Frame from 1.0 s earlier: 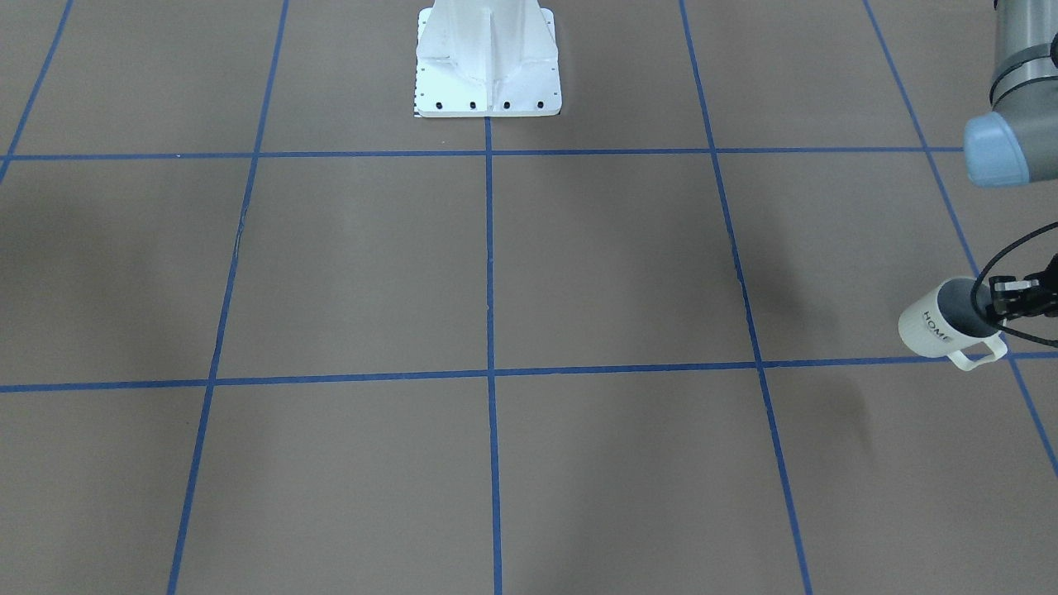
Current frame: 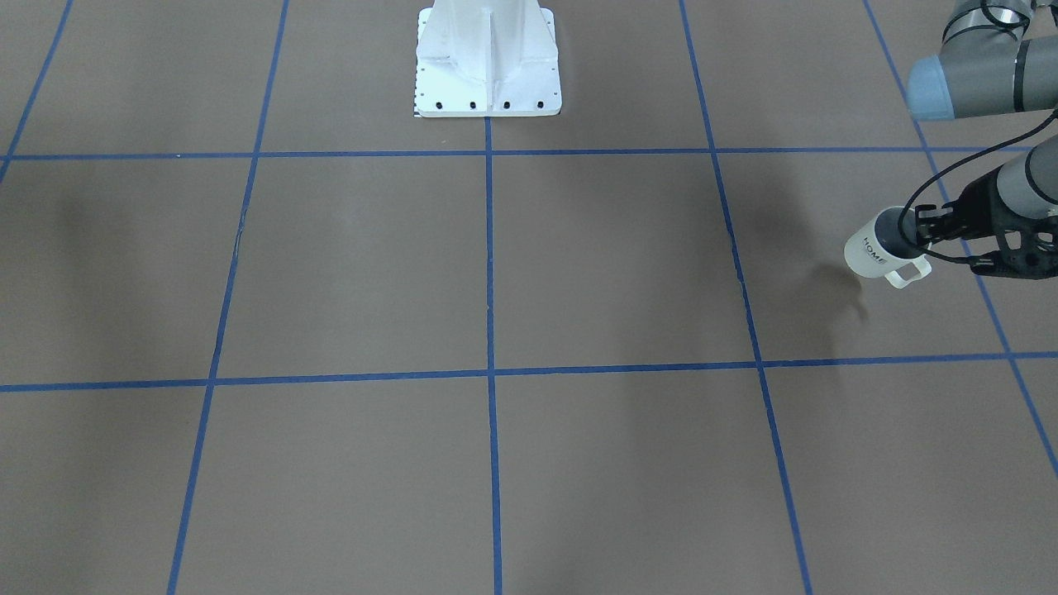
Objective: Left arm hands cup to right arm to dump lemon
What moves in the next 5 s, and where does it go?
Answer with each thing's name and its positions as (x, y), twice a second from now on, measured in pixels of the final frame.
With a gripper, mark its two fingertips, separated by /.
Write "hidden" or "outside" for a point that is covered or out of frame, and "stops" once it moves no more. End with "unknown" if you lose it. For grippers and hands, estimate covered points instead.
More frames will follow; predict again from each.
white mug: (886, 245) (867, 245) stops
robot's left gripper: (922, 240)/(919, 240) (899, 240)/(894, 239) (922, 238)/(879, 231) (1024, 245)/(953, 236) outside outside outside outside stops

